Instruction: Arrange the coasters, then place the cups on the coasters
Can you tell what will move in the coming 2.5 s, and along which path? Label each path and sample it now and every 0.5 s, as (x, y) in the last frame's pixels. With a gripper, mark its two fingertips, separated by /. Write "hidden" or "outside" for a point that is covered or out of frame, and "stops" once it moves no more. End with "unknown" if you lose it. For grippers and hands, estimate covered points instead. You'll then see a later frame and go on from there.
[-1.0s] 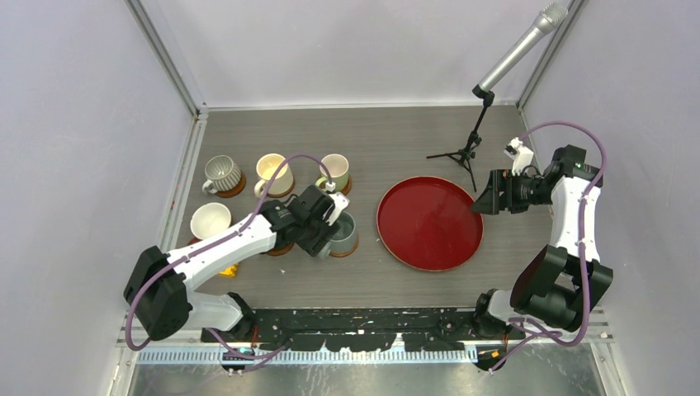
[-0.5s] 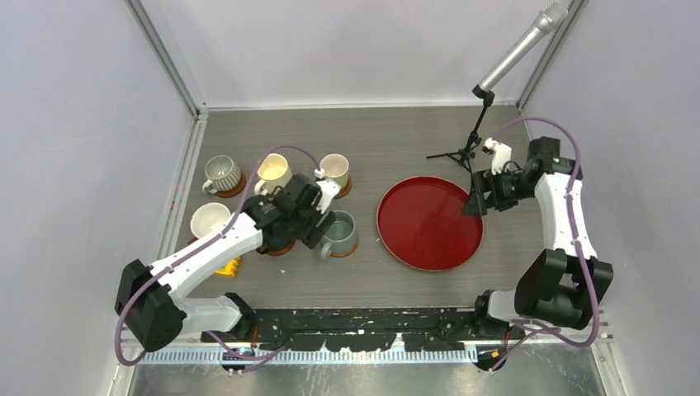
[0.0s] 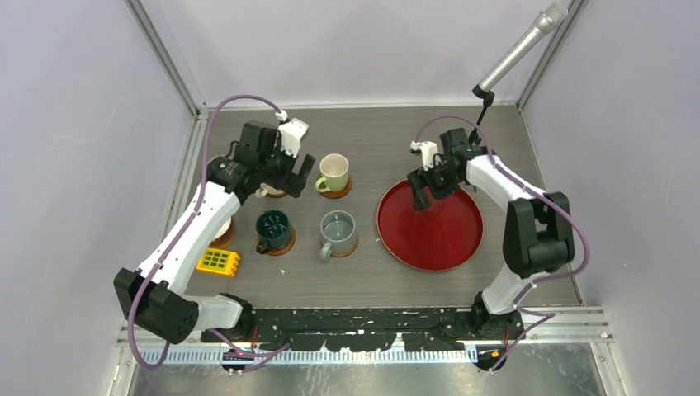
round red tray: (430, 223) (428, 218) (425, 210) (423, 205) stops
robot's left gripper: (277, 169)/(305, 184) (250, 170)/(281, 180) (243, 175)/(275, 183) (235, 159)/(267, 163) (241, 150)/(271, 156) (255, 174)/(283, 184)
robot's right gripper: (416, 207)/(435, 197) (394, 194)/(412, 183) (387, 179)/(405, 169) (386, 178)/(404, 167) (425, 166)/(449, 156) (452, 196)/(479, 192)

